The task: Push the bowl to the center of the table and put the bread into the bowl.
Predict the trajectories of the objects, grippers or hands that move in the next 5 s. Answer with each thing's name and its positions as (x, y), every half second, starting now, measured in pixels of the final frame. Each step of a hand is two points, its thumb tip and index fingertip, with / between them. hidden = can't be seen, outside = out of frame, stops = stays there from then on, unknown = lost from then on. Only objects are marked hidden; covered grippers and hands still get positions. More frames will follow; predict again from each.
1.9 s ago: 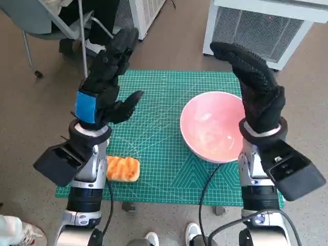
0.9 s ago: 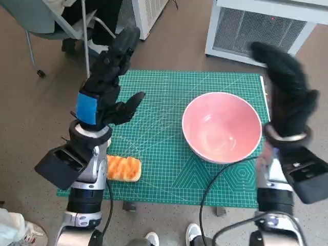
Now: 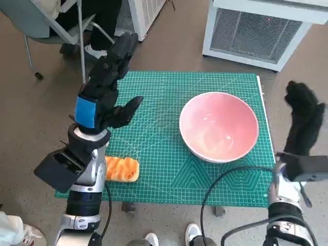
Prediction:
pink bowl: (219, 127) (219, 127) (210, 124) (198, 121) (187, 121) stops
hand on the left: (141, 98)/(135, 35) (140, 98)/(134, 35) (137, 100)/(130, 38) (132, 104)/(123, 42) (128, 108)/(115, 48) (115, 121)/(104, 62) (102, 150)/(109, 102) (106, 170)/(121, 127) (115, 180)/(132, 141) (121, 183)/(137, 149) (122, 184)/(137, 157)
hand on the right: (323, 105)/(292, 83) (303, 102)/(277, 90) (281, 96)/(258, 89) (264, 88)/(242, 84) (253, 81)/(231, 78) (260, 69)/(234, 62) (280, 52)/(229, 29) (294, 60)/(226, 26) (299, 69)/(226, 30) stops

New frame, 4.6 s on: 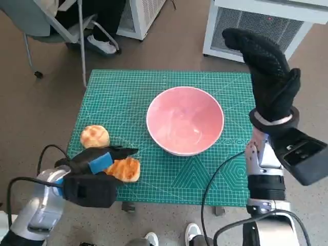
long bread roll: (118, 169) (118, 171) (115, 173) (119, 137) (141, 99) (158, 105) (175, 112) (189, 116) (188, 127) (184, 133) (185, 131)
hand on the left: (122, 183)/(137, 150) (122, 184)/(136, 159) (117, 187)/(132, 164) (122, 153)/(135, 124) (144, 117)/(159, 85) (160, 120)/(177, 92) (176, 123)/(196, 98) (178, 121)/(203, 89) (143, 118)/(166, 77) (115, 124)/(134, 81) (105, 134)/(121, 94)
hand on the right: (297, 70)/(224, 33) (298, 71)/(226, 32) (298, 70)/(226, 32) (297, 71)/(225, 33) (297, 72)/(226, 34) (298, 75)/(227, 35) (299, 78)/(228, 37) (300, 79)/(228, 37) (299, 80)/(227, 39) (296, 80)/(226, 40) (294, 80)/(223, 41)

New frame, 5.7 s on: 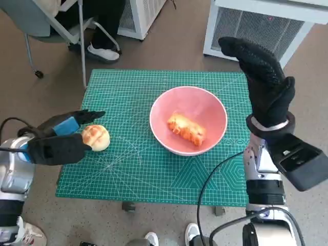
round bread bun: (95, 137) (95, 137) (95, 138) (103, 123) (123, 100) (167, 98) (179, 117) (170, 131) (176, 134) stops
hand on the left: (91, 148)/(104, 113) (95, 148)/(107, 121) (96, 148)/(107, 129) (102, 135)/(115, 113) (120, 114)/(135, 88) (163, 113)/(182, 85) (175, 126)/(203, 96) (179, 120)/(208, 76) (181, 103)/(197, 46) (176, 85)/(168, 12) (165, 87)/(153, 14)
hand on the right: (291, 78)/(220, 41) (293, 77)/(221, 41) (294, 77)/(221, 39) (293, 77)/(221, 40) (291, 75)/(221, 40) (290, 76)/(220, 40) (292, 77)/(220, 40) (291, 77)/(221, 40) (294, 74)/(223, 36) (300, 68)/(227, 27) (296, 67)/(222, 24)

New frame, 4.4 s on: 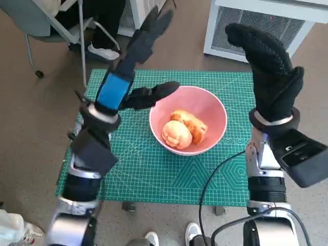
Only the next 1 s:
hand on the left: (178, 84)/(171, 12) (167, 86)/(156, 13) (157, 89)/(141, 15)
hand on the right: (300, 68)/(228, 28) (296, 67)/(223, 25) (292, 66)/(218, 22)

